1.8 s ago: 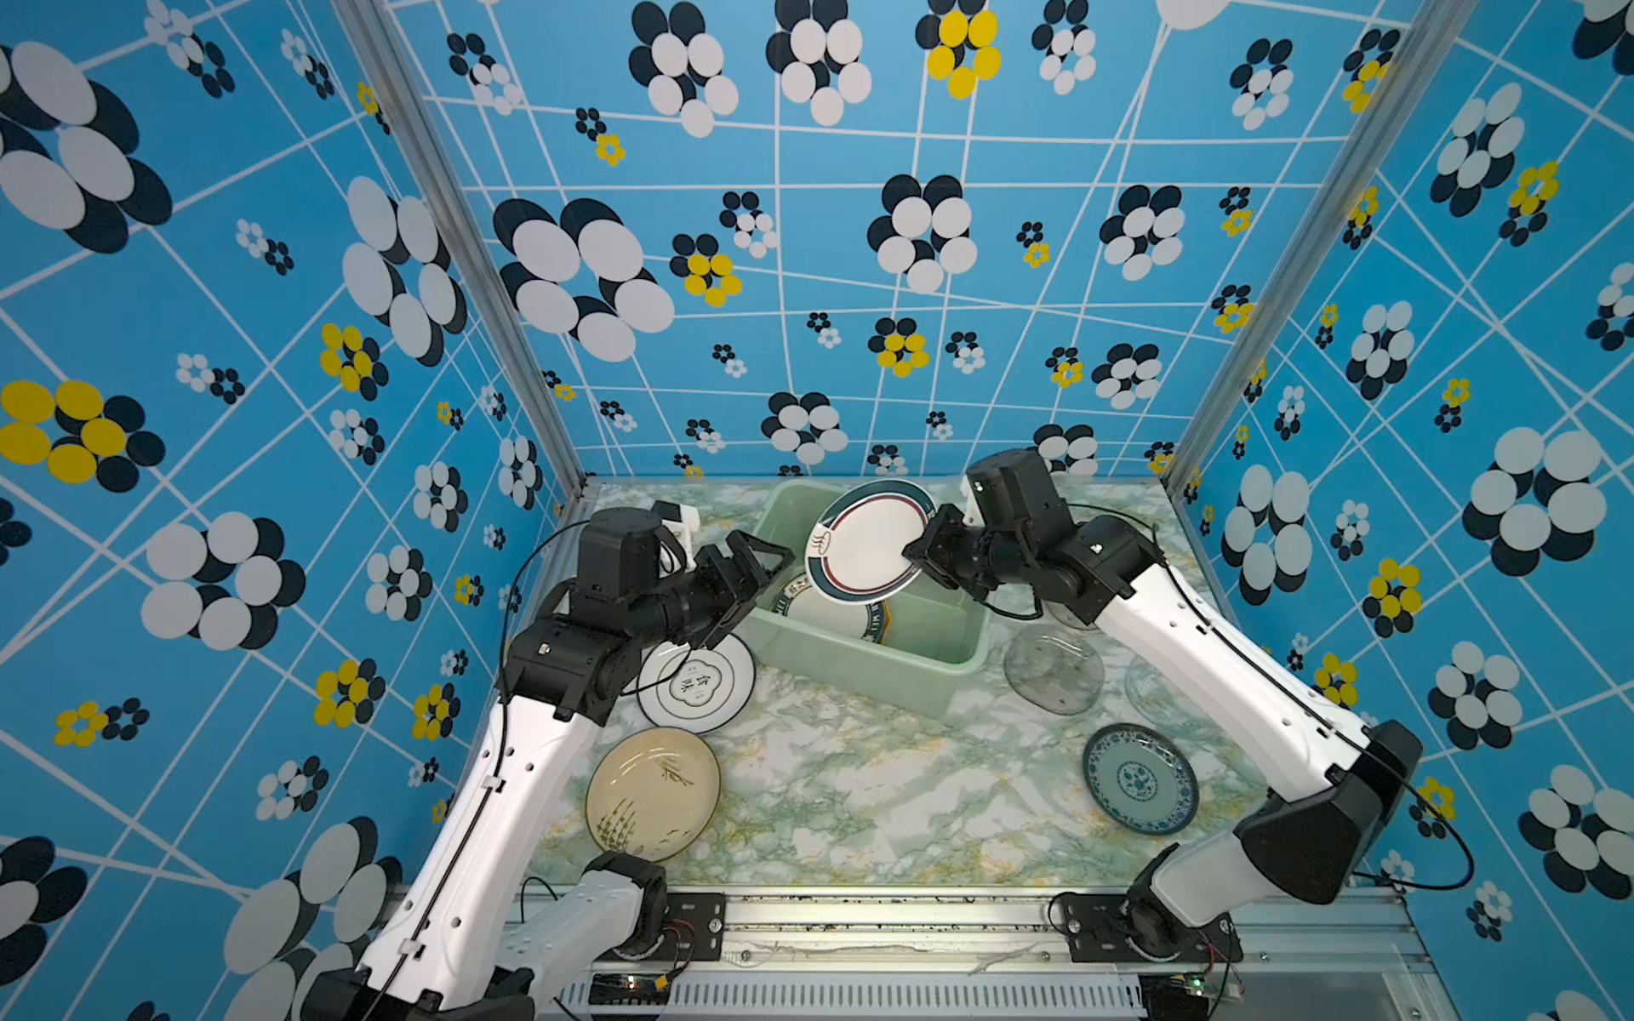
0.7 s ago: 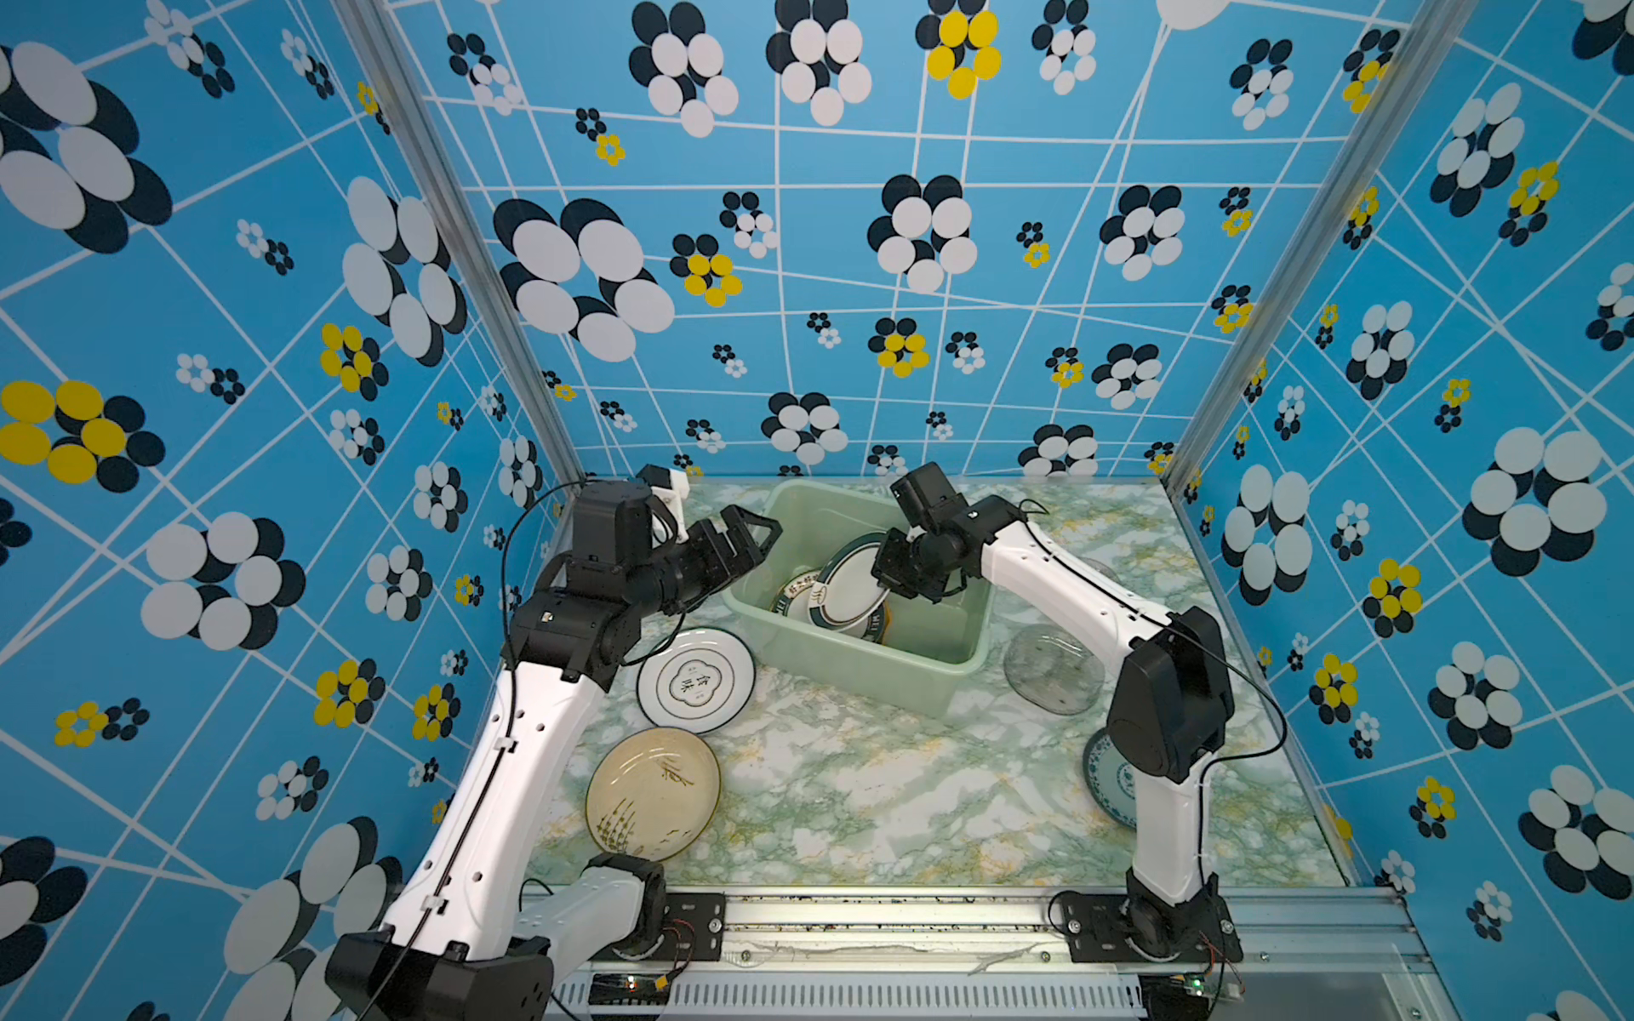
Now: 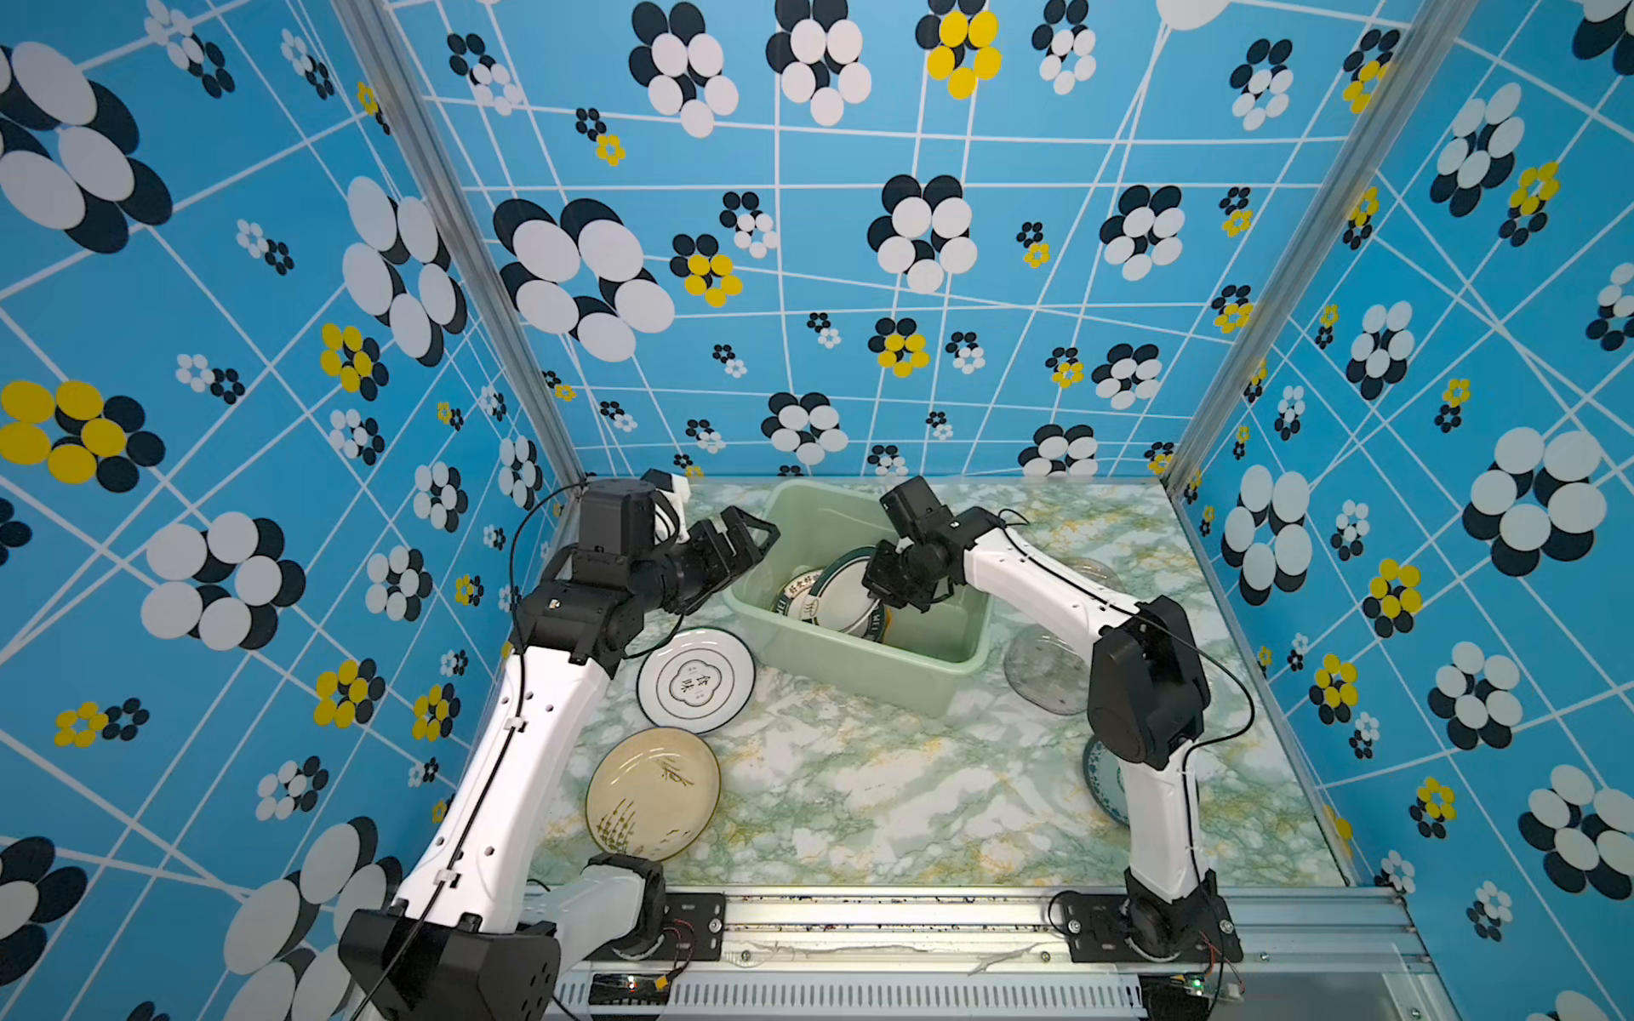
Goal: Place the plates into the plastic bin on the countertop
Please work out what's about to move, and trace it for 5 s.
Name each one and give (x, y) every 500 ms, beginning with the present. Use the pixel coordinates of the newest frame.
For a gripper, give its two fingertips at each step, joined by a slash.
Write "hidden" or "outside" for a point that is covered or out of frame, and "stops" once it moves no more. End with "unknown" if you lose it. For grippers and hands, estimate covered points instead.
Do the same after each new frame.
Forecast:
robot's left gripper: (729, 564)/(775, 530) (730, 567)/(777, 532) (730, 571)/(776, 536) (701, 572)/(751, 537) (663, 593)/(717, 556) (624, 627)/(685, 587) (608, 635)/(662, 590) (617, 645)/(647, 592) (620, 624)/(648, 574) (624, 621)/(658, 578) (634, 630)/(666, 589)
robot's right gripper: (870, 593)/(873, 595) (866, 605)/(876, 611) (855, 603)/(882, 619) (843, 602)/(883, 620) (858, 576)/(905, 592) (813, 573)/(861, 588) (731, 664)/(781, 673) (736, 700)/(775, 726) (730, 715)/(760, 747) (718, 704)/(743, 740) (711, 692)/(730, 730)

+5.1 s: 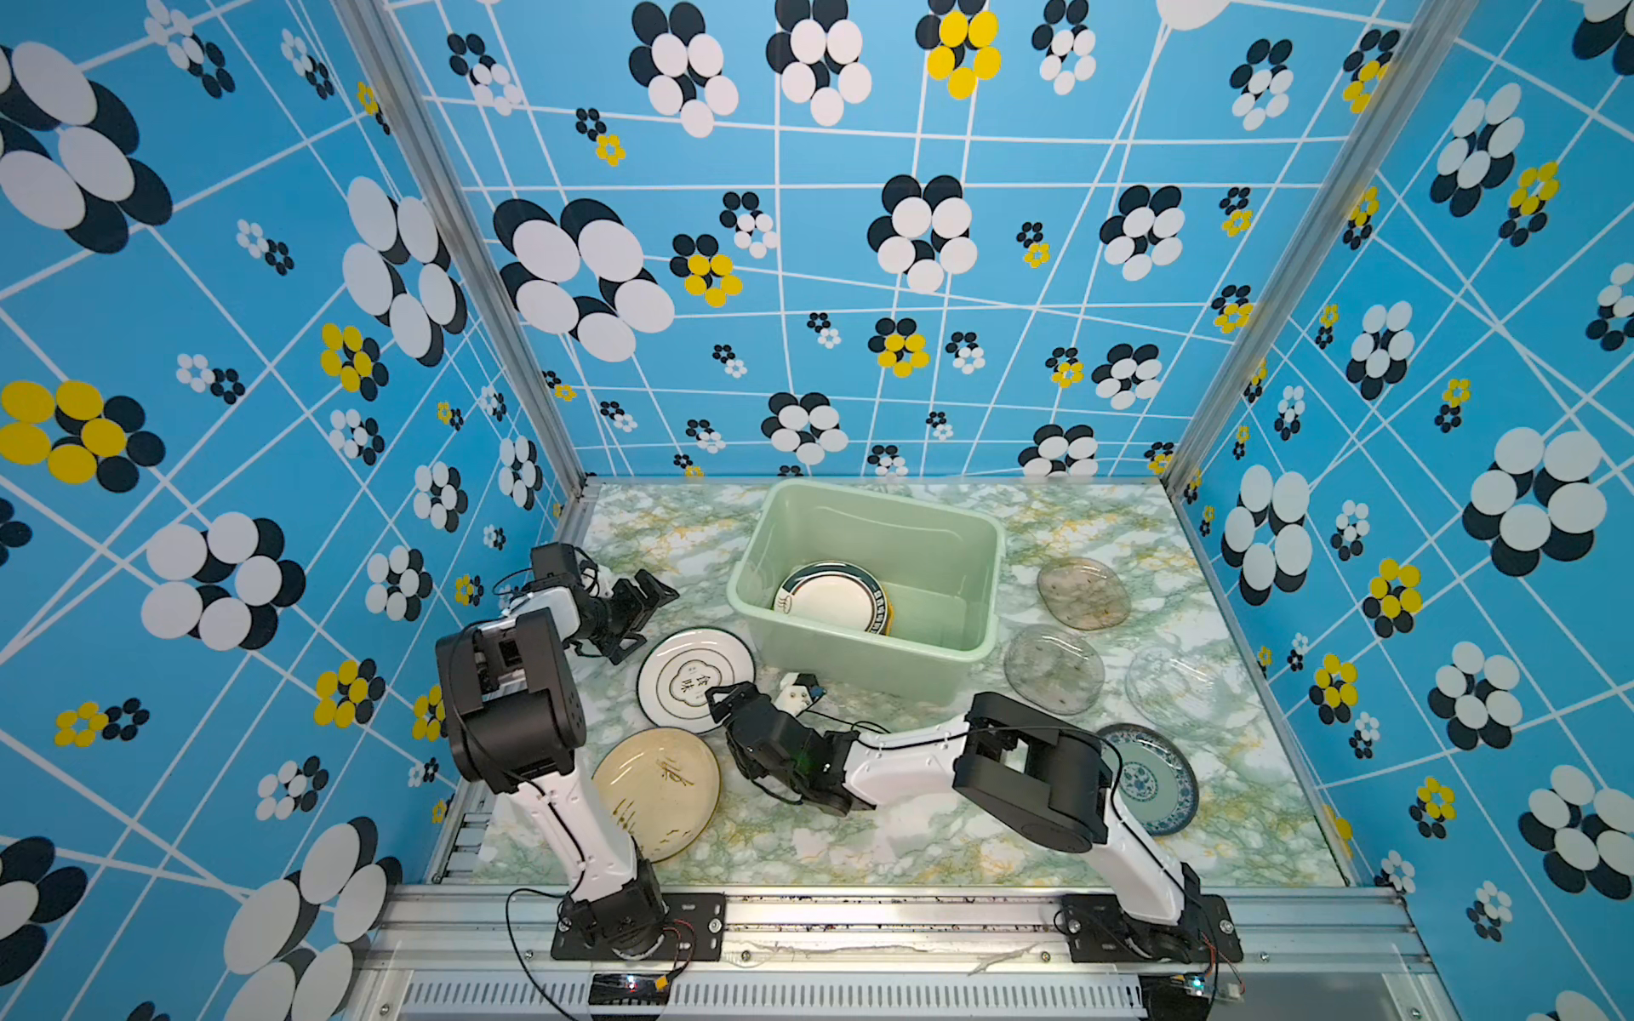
white plate with thin black rings: (694, 679) (694, 678) (694, 676) (695, 674) (695, 672) (690, 667) (687, 661) (670, 664) (652, 662) (702, 616) (813, 570)
robot's left gripper: (636, 631)/(667, 590) (649, 628)/(679, 590) (650, 629)/(681, 594) (650, 631)/(683, 597) (645, 635)/(678, 600) (630, 631)/(663, 591) (597, 603)/(630, 557) (585, 577)/(617, 528) (595, 519)/(626, 467) (649, 504)/(673, 460) (724, 543)/(756, 520)
robot's right gripper: (709, 691)/(728, 729) (703, 689)/(718, 722) (702, 682)/(716, 713) (702, 684)/(711, 704) (701, 689)/(704, 693) (698, 685)/(700, 689) (695, 680)/(697, 684) (680, 685)/(682, 689) (665, 684)/(669, 688) (712, 634)/(717, 636) (836, 590)/(839, 592)

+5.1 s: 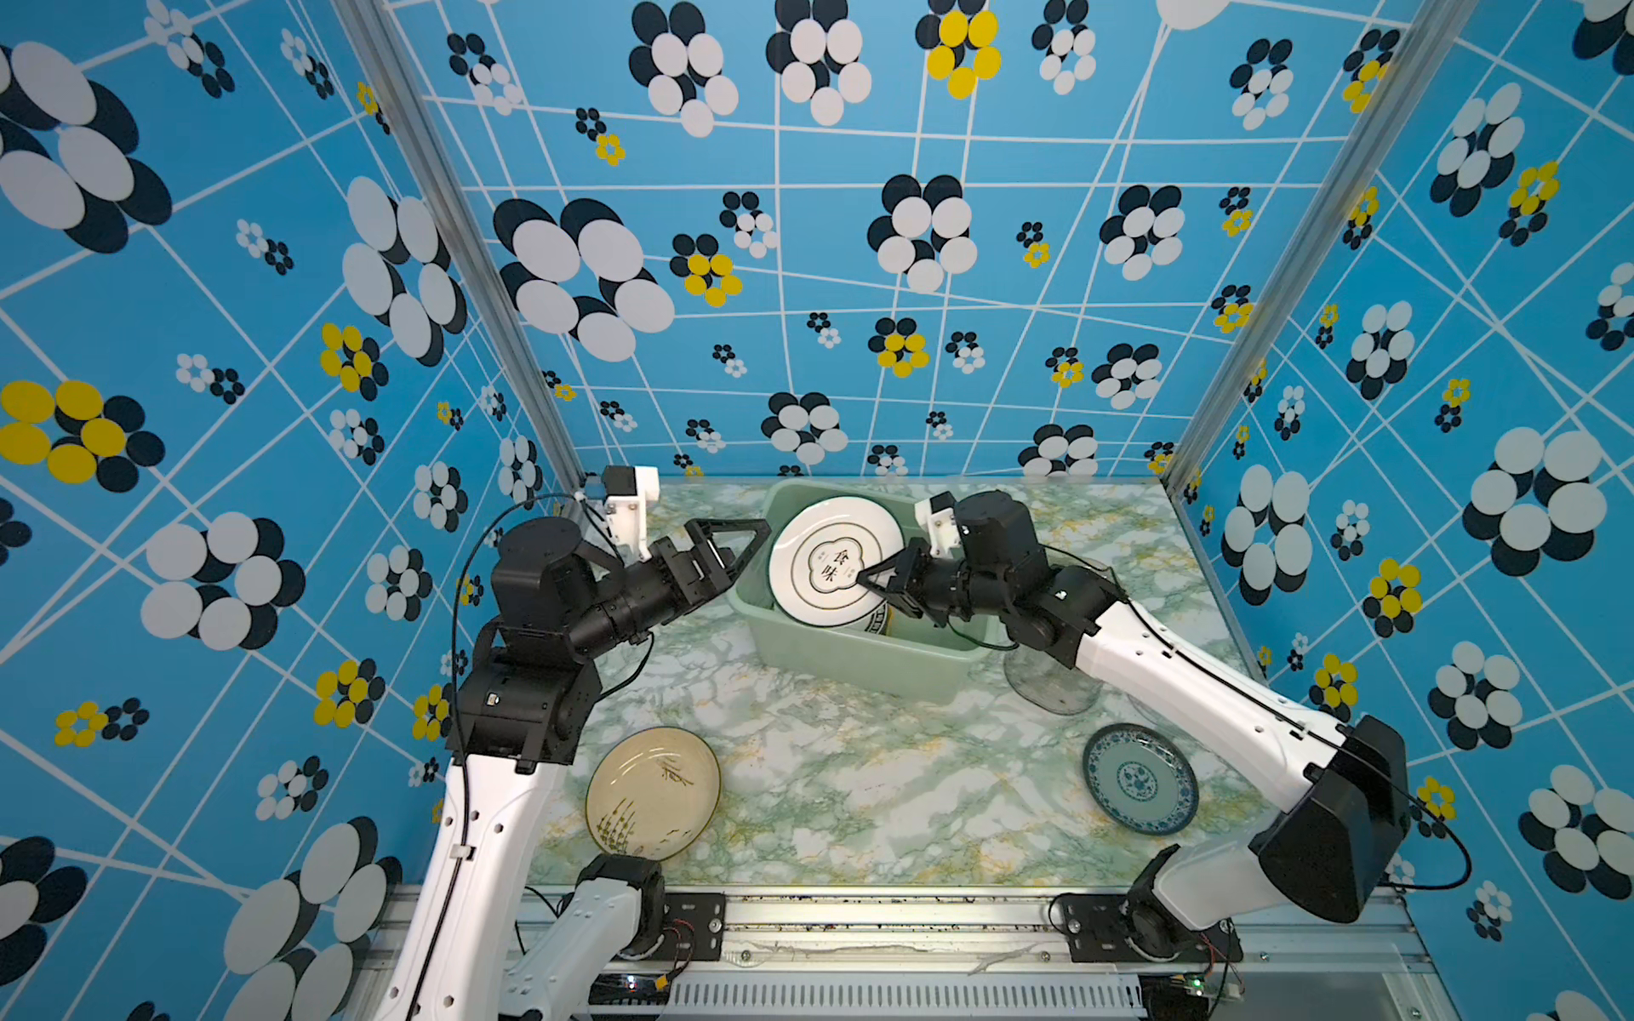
white plate with thin black rings: (837, 562) (868, 564) (863, 583) (861, 594) (851, 597) stops
robot's left gripper: (735, 552)/(770, 533) (777, 583)/(830, 580) (776, 571)/(836, 578) (772, 570)/(833, 578) (772, 571)/(834, 578) (771, 574)/(833, 581) (763, 577)/(826, 583) (746, 584)/(811, 591) (651, 653)/(726, 636) (599, 733)/(672, 690) (619, 751)/(682, 699)
robot's right gripper: (858, 578)/(862, 581) (888, 576)/(891, 580) (877, 593)/(880, 596) (874, 607)/(877, 610) (862, 603)/(879, 619) (846, 582)/(873, 606) (845, 595)/(883, 619) (856, 578)/(908, 602) (834, 584)/(885, 596) (721, 728)/(773, 741) (705, 780)/(752, 803)

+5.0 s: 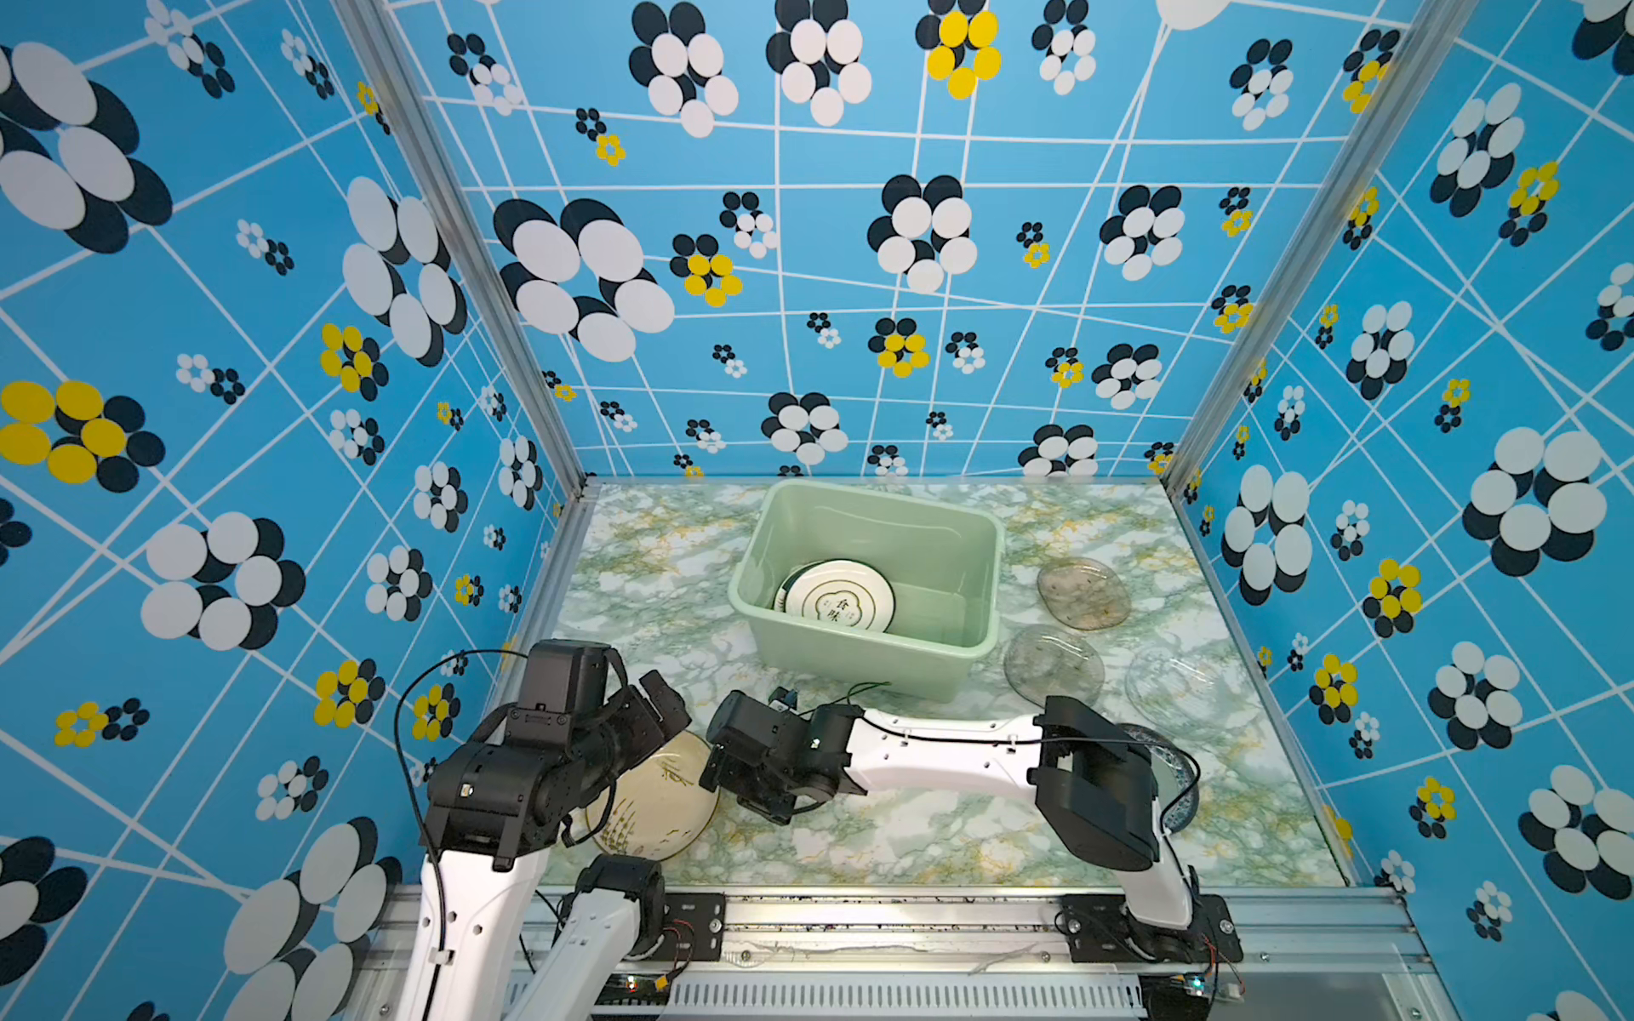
tan plate with plant motif: (654, 791) (649, 794) (669, 786) (703, 773) (736, 761) (767, 751) (798, 741) (825, 713) (847, 625) (850, 546) (833, 559)
robot's left gripper: (620, 750)/(682, 698) (622, 744)/(683, 692) (618, 744)/(679, 691) (624, 739)/(683, 686) (653, 738)/(711, 694) (693, 750)/(747, 713) (708, 742)/(759, 710) (739, 715)/(780, 696) (750, 642)/(790, 628) (751, 564)/(798, 555) (754, 542)/(808, 534)
robot's right gripper: (701, 778)/(749, 801) (686, 783)/(722, 804) (687, 797)/(701, 806) (713, 801)/(716, 803) (793, 786)/(796, 788) (843, 790)/(847, 791) (866, 773)/(869, 773) (887, 735)/(890, 736) (907, 647)/(910, 649) (899, 567)/(902, 569) (878, 575)/(880, 577)

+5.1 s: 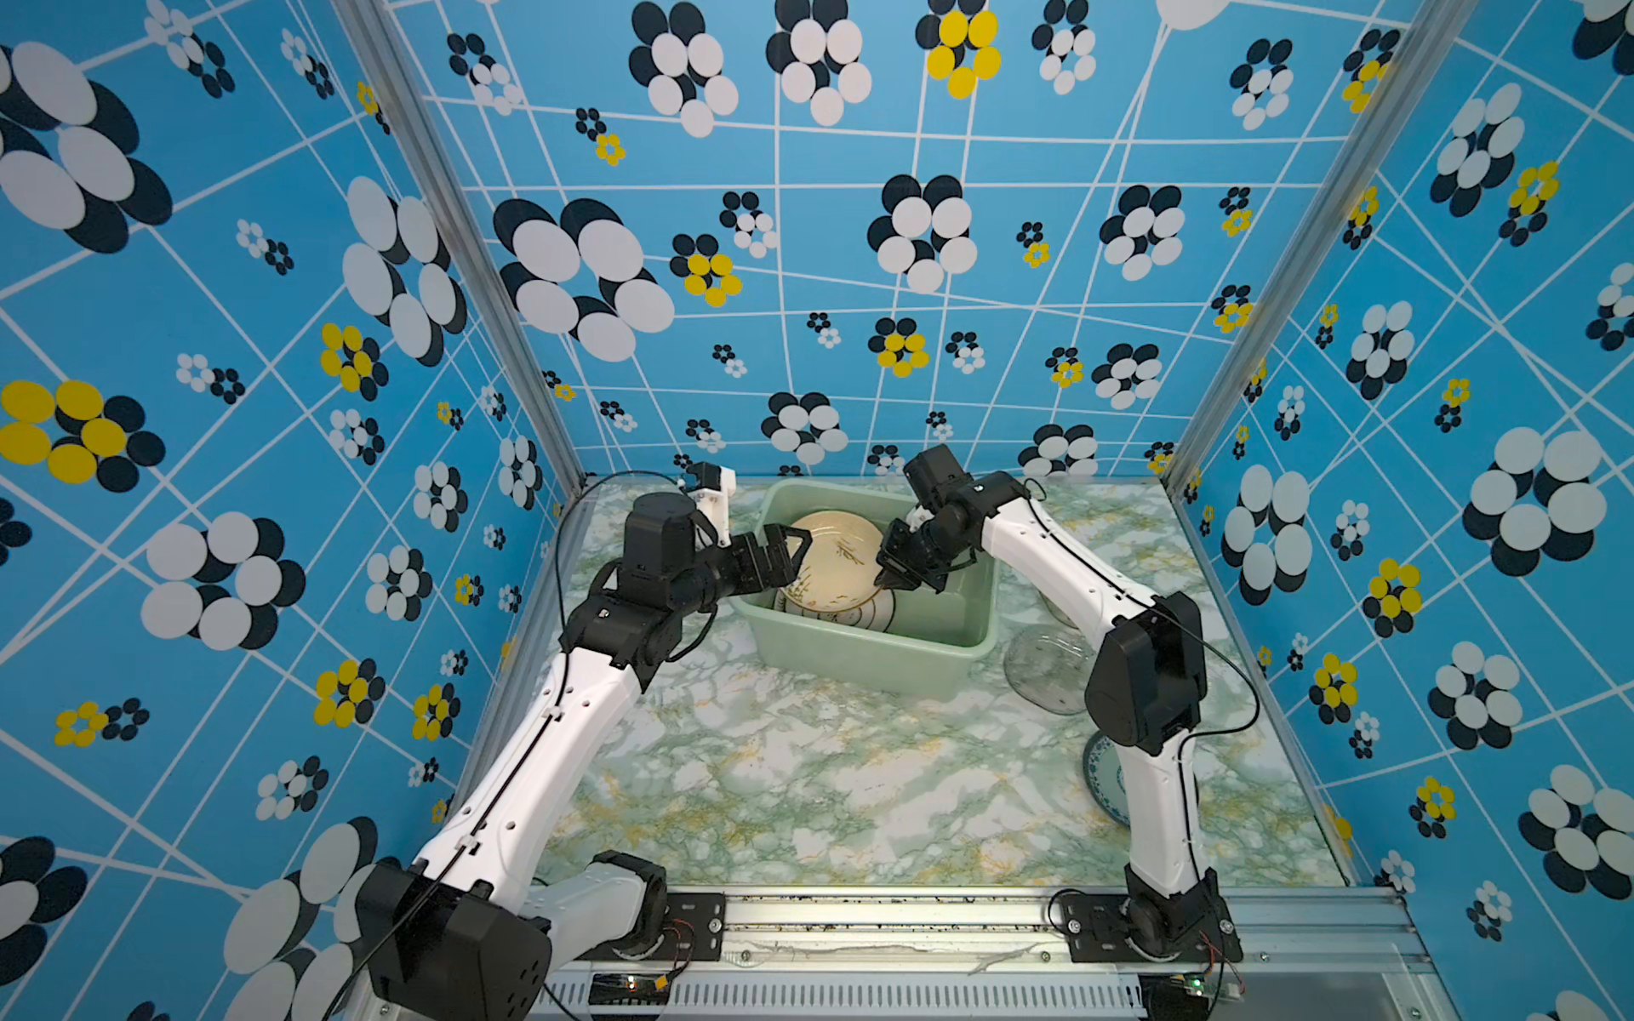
tan plate with plant motif: (830, 562) (829, 578) (827, 595) stops
robot's left gripper: (754, 542)/(808, 535) (753, 543)/(808, 536) (753, 544)/(808, 536) (744, 545)/(799, 536) (738, 540)/(797, 537) (849, 610)/(908, 627) (1009, 735)/(1083, 742) (1074, 782)/(1132, 768) (1083, 793)/(1131, 780) (1090, 777)/(1118, 766) (1096, 779)/(1106, 775)
robot's right gripper: (876, 581)/(879, 583) (877, 601)/(879, 602) (872, 617)/(875, 618) (856, 609)/(875, 622) (854, 546)/(892, 571) (975, 479)/(1010, 509) (1115, 505)/(1143, 543) (1179, 541)/(1201, 588) (1154, 552)/(1180, 599) stops

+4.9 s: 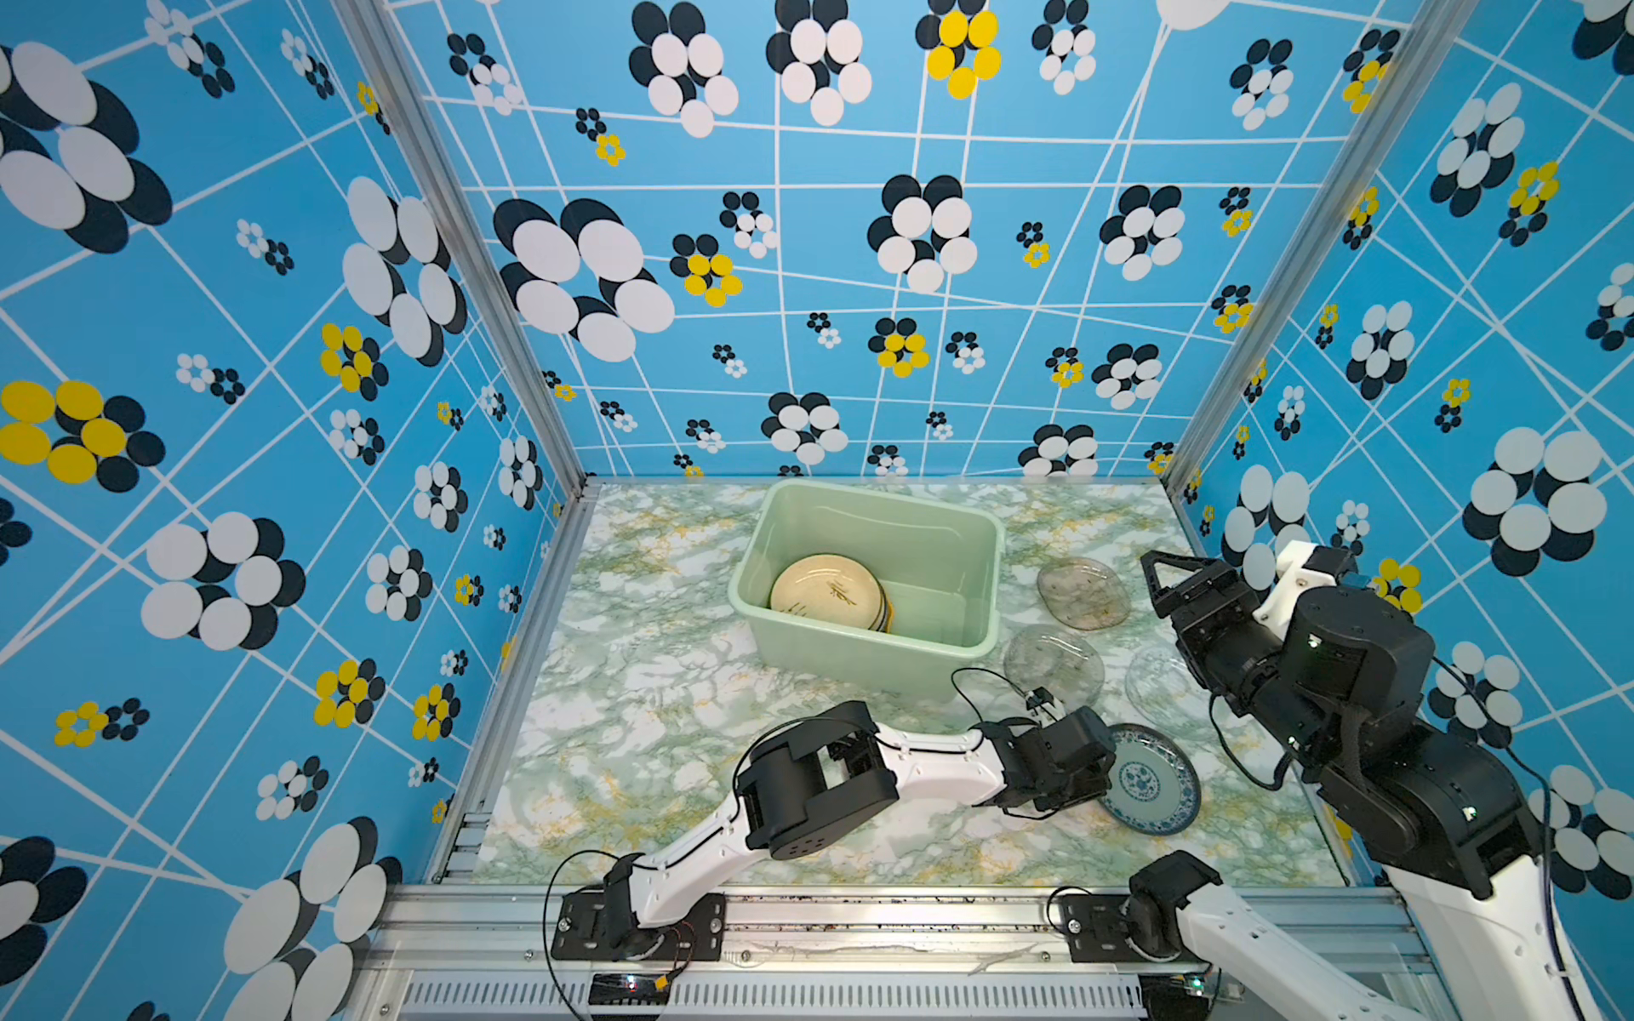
blue patterned plate: (1141, 779) (1149, 789) (1187, 781) (1241, 648) (1085, 521) (964, 524) (915, 545) (912, 542) (913, 530) (914, 518) (897, 536)
robot's left gripper: (1095, 777)/(1107, 772) (1101, 785)/(1104, 784) (1133, 765)/(1136, 765) (1177, 630)/(1181, 630) (1020, 502)/(1023, 501) (887, 516)/(890, 515) (851, 565)/(854, 564) (858, 576)/(859, 575) (860, 573)/(861, 571) (799, 553)/(848, 540) (722, 526)/(797, 554)
robot's right gripper: (1146, 555)/(1172, 602) (1152, 554)/(1178, 603) (1145, 535)/(1170, 578) (1136, 488)/(1140, 517) (1109, 497)/(1112, 520) (1045, 575)/(1067, 597) (984, 564)/(1003, 582) (967, 548)/(981, 563) (946, 563)/(948, 565) (950, 534)/(952, 536) (924, 545)/(927, 548)

